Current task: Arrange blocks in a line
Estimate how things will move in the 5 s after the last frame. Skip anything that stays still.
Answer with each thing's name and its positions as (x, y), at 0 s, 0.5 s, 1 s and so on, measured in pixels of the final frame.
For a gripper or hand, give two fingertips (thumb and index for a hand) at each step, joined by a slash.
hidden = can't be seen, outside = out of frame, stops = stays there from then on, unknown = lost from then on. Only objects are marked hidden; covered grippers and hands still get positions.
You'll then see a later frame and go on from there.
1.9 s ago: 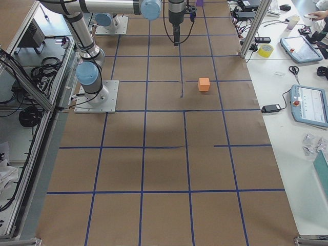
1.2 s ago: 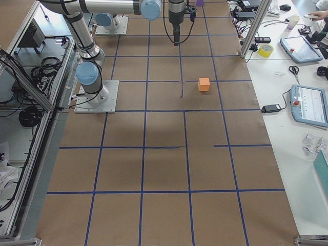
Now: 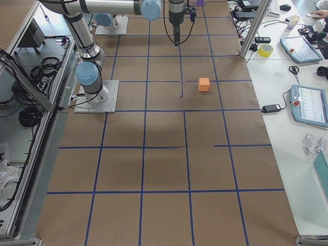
orange block: (204, 85) (204, 85) (204, 85) (204, 85) (204, 85) (204, 85) (204, 82) (205, 70) (204, 60) (200, 55) (197, 49)
person's hand: (314, 18)/(310, 14) (315, 18)/(311, 14) (315, 18)/(311, 13) (312, 19)/(308, 15) (309, 20)/(305, 15) stops
robot's right gripper: (176, 35)/(177, 45) (175, 36)/(176, 47) (181, 44)/(182, 54) (196, 54)/(198, 63) (206, 70)/(209, 79) (208, 77)/(211, 87) (207, 80)/(209, 88) (208, 75)/(209, 81) (207, 53)/(208, 59) (202, 45)/(202, 50) (198, 43)/(199, 49)

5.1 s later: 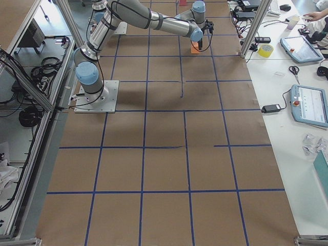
orange block: (196, 48) (196, 48) (196, 48) (196, 48) (196, 48) (196, 48) (196, 48) (196, 48) (197, 38) (201, 22) (197, 3)
robot's left gripper: outside outside (184, 5)/(185, 12) (194, 21)/(196, 28) (198, 34)/(200, 41) (197, 39)/(199, 46) (195, 42)/(197, 50) (195, 43)/(196, 50) (197, 39)/(198, 43) (198, 19)/(201, 23) outside/(195, 1)
robot's right gripper: (198, 41)/(199, 49) (200, 32)/(201, 41) (198, 29)/(199, 39) (189, 35)/(190, 44) (185, 40)/(186, 48) (176, 37)/(177, 46) (175, 35)/(176, 45) stops

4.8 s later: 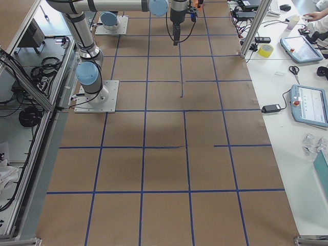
robot's left gripper: (195, 4)/(197, 8) outside outside outside outside outside outside/(190, 1) (189, 0)/(190, 3) stops

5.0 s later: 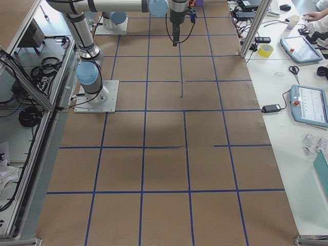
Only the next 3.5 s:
robot's left gripper: (189, 0)/(189, 4) outside/(189, 4) outside outside outside outside outside outside

